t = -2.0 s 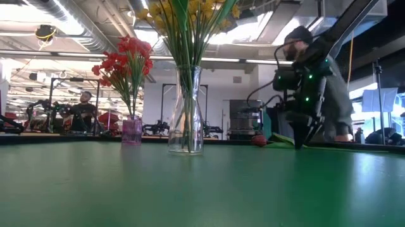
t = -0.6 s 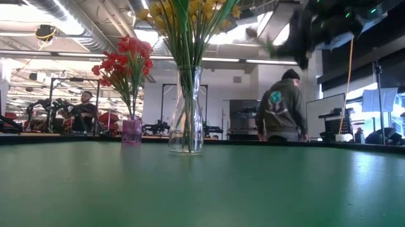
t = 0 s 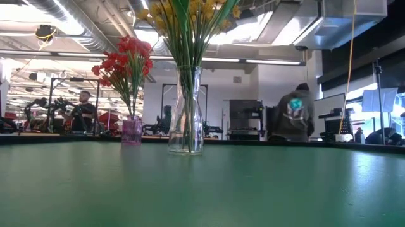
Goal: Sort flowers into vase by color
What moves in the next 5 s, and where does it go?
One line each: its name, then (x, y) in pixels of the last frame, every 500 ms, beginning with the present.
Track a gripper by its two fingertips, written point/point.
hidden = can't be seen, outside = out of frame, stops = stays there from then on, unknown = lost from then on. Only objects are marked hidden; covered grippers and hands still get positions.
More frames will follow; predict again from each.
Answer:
pink tulip: hidden hidden hidden hidden hidden hidden (122, 22) (125, 35) (137, 42) (146, 49) (146, 50)
robot's left gripper: outside outside outside outside outside outside (120, 41)/(120, 41) (122, 54)/(122, 54) (139, 58)/(139, 58) (144, 53)/(144, 53) (142, 60)/(142, 60)
robot's right gripper: outside outside outside outside outside outside (259, 19)/(260, 29) (257, 24)/(258, 34) (257, 25)/(258, 35) (259, 35)/(260, 43) (259, 34)/(259, 43)

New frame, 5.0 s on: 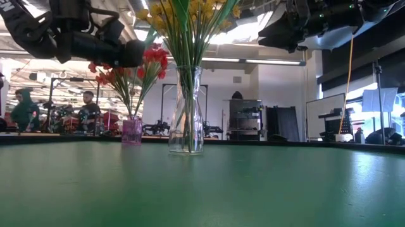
pink tulip: (146, 50) (146, 52) (147, 55) (147, 66) (145, 67) (139, 66) stops
robot's left gripper: (142, 60)/(142, 60) (144, 72)/(144, 72) (145, 67)/(145, 67) (146, 76)/(146, 76) (141, 80)/(143, 80) (128, 73)/(136, 76) (119, 73)/(129, 75) (131, 46)/(132, 37) (119, 24)/(117, 10) (114, 20)/(110, 2) (113, 23)/(109, 5)
robot's right gripper: (259, 34)/(259, 43) (259, 35)/(260, 43) (259, 35)/(260, 43) (260, 39)/(261, 47) (260, 40)/(261, 48) (261, 40)/(261, 48) (261, 41)/(262, 50) (298, 29)/(290, 44) outside/(376, 89) outside outside

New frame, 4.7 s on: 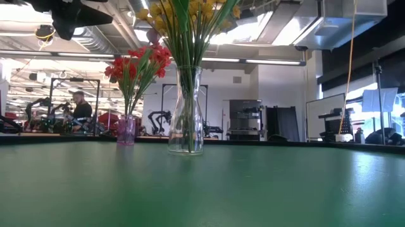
pink tulip: hidden hidden hidden hidden hidden hidden (290, 3) (265, 3) (258, 4) (256, 4) (254, 5)
robot's left gripper: (113, 19)/(109, 1) (113, 28)/(110, 10) (115, 11)/outside outside outside outside outside (195, 2)/outside (195, 2)/outside outside outside
robot's right gripper: outside outside outside (369, 21)/(369, 21) outside outside (250, 0)/(250, 0) (229, 2)/(229, 2) outside outside (217, 3)/(217, 3)

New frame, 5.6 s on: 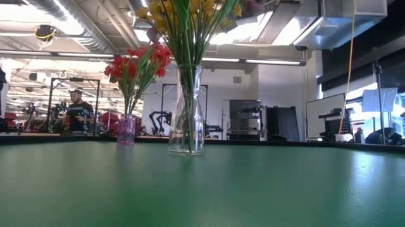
pink tulip: (252, 5) hidden hidden hidden hidden hidden hidden hidden (123, 39) (125, 45) (129, 55)
robot's left gripper: (193, 1)/outside (193, 2)/outside (195, 6)/(195, 6) (197, 11)/(197, 11) (197, 13)/(197, 13) outside outside (130, 28)/(130, 28) (121, 54)/(121, 54) (121, 56)/(121, 56) (130, 67)/(130, 67)
robot's right gripper: (217, 2)/(217, 2) (216, 2)/(216, 2) (216, 1)/(216, 1) (217, 1)/(217, 1) outside outside outside outside (246, 21)/(245, 26) (247, 31)/(246, 36) (247, 31)/(246, 37)

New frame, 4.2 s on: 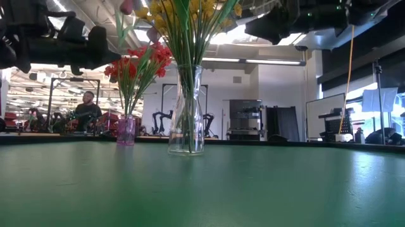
pink tulip: (123, 39) (127, 49) (131, 58) (133, 65) (132, 64) (131, 63) stops
robot's left gripper: (119, 55)/(119, 55) (123, 63)/(123, 63) (133, 76)/(133, 76) (135, 82)/(135, 82) (134, 81)/(137, 80) (128, 61)/(132, 59) (134, 28)/(134, 28) (111, 4)/(111, 4) (96, 20)/(96, 20) (103, 45)/(103, 45) (106, 52)/(106, 52)
robot's right gripper: (246, 26)/(245, 31) (247, 31)/(246, 36) (247, 32)/(246, 37) (247, 35)/(247, 40) (248, 37)/(247, 42) (248, 37)/(247, 42) (254, 35)/(254, 40) (288, 15)/(286, 18) (305, 31)/(305, 31) (311, 52)/(311, 52) (307, 84)/(308, 85)

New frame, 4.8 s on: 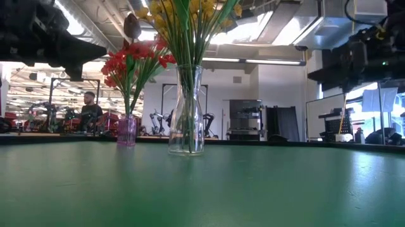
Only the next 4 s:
robot's right gripper: (308, 78)/(308, 78) (307, 85)/(307, 86) stops

